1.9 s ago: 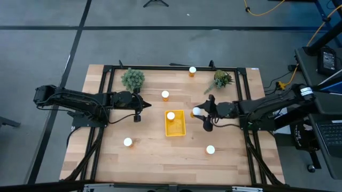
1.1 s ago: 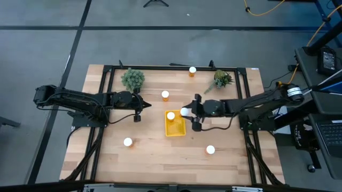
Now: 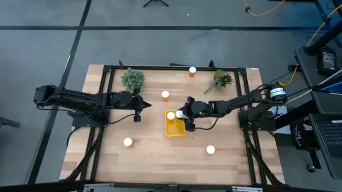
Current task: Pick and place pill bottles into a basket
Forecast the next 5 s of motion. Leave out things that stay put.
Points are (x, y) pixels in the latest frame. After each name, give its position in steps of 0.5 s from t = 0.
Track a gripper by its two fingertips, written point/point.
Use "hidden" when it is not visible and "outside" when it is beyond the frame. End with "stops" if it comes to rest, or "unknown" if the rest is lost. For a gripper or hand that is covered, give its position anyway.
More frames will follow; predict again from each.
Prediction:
robot's left gripper: (151, 105)/(151, 105) (151, 105)/(151, 105) (151, 105)/(151, 105) (151, 105)/(151, 105) (151, 105)/(151, 105) (151, 105)/(151, 105) (151, 105)/(151, 105) (151, 105)/(151, 105) (149, 112)/(149, 112) (148, 110)/(148, 110) (139, 116)/(139, 116)
robot's right gripper: (178, 119)/(178, 111) (177, 119)/(177, 111) (177, 119)/(177, 111) (177, 119)/(177, 111) (177, 119)/(178, 111) (177, 119)/(177, 110) (175, 119)/(176, 110) (180, 115)/(179, 105) (187, 110)/(187, 109) stops

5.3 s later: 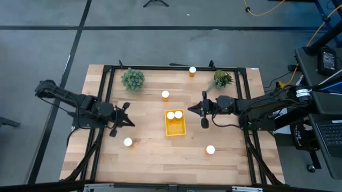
robot's left gripper: (135, 126)/(135, 126) (136, 123)/(135, 126) (137, 105)/(139, 115) (138, 108)/(139, 117) (140, 111)/(139, 121) (142, 115)/(140, 125) (134, 122)/(131, 132) (129, 126)/(126, 135) (125, 132)/(123, 142) (127, 136)/(126, 146) (132, 137)/(131, 147)

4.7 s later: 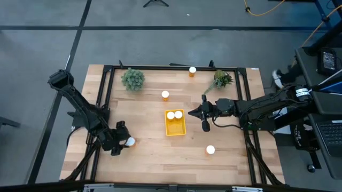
orange pill bottle with white cap: (131, 142) (131, 142) (131, 142) (131, 142) (131, 142) (133, 142) (142, 136) (152, 127) (162, 124) (169, 123) (169, 124)
robot's left gripper: (131, 137)/(129, 147) (133, 138)/(132, 147) (134, 137)/(134, 146) (134, 139)/(133, 147) (134, 139)/(133, 147) (136, 139)/(135, 146) (145, 132)/(144, 140) (154, 124)/(155, 131) (164, 120)/(164, 128) (171, 118)/(171, 126) (172, 120)/(172, 127)

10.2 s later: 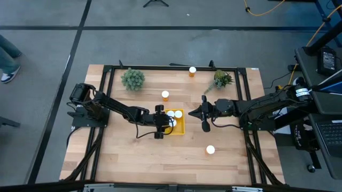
robot's left gripper: (170, 119)/(170, 126) (168, 118)/(168, 125) (175, 122)/(174, 130) (172, 123)/(172, 128) (163, 118)/(163, 118) (155, 109)/(155, 109) (154, 101)/(154, 101) (154, 100)/(154, 101) (153, 97)/(155, 104) (153, 96)/(156, 106) (157, 91)/(160, 99)
robot's right gripper: (189, 115)/(189, 114) (189, 115)/(189, 114) (189, 115)/(189, 114) (189, 115)/(189, 114) (189, 115)/(189, 114) (188, 114)/(188, 113) (188, 111)/(188, 110) (188, 104)/(188, 103) stops

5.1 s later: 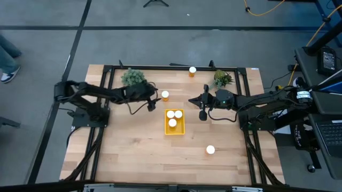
orange pill bottle with white cap: (165, 96) (165, 96) (165, 96) (165, 96) (165, 96) (165, 95) (165, 94) (165, 94) (166, 103) (168, 118) (169, 125)
robot's left gripper: (158, 90)/(161, 99) (162, 91)/(164, 99) (162, 92)/(165, 100) (165, 90)/(167, 98) (165, 90)/(167, 98) (165, 91)/(167, 97) (165, 91)/(167, 97) (164, 88)/(166, 95) (166, 97)/(166, 105) (168, 114)/(166, 123) (173, 121)/(171, 130)

